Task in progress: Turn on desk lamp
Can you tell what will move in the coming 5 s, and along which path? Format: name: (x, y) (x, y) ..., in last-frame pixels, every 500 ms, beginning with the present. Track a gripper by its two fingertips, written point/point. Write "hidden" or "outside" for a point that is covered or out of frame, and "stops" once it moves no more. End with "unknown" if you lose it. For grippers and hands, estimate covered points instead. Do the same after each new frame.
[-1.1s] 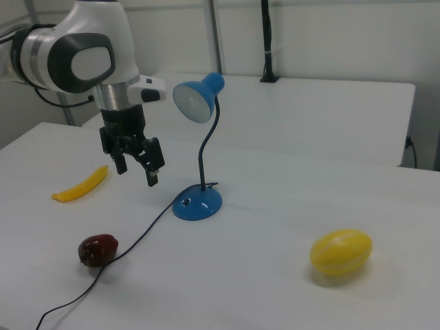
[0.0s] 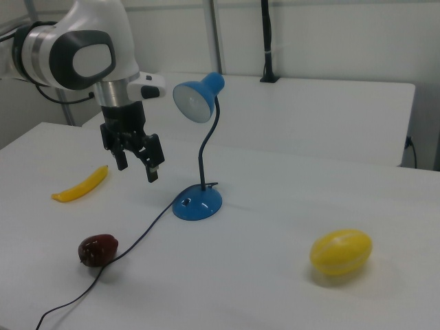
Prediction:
robot gripper: (123, 168)/(153, 181) (138, 178)/(147, 182) (154, 183)/(159, 185) (170, 187)/(172, 188) (177, 191)/(180, 192) (184, 195)/(187, 195) (186, 197)/(189, 198) (186, 198)/(189, 200) (187, 199)/(190, 200) (187, 197)/(190, 198) (183, 186)/(188, 188)

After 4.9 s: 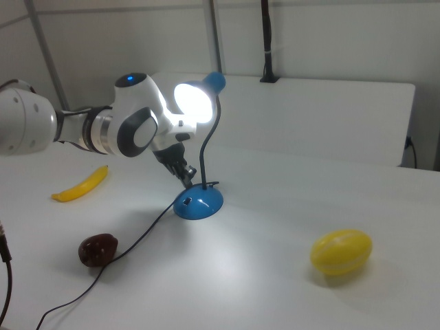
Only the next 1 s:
robot gripper: (187, 187)/(190, 188) (164, 179)/(176, 185) (141, 171)/(163, 183)

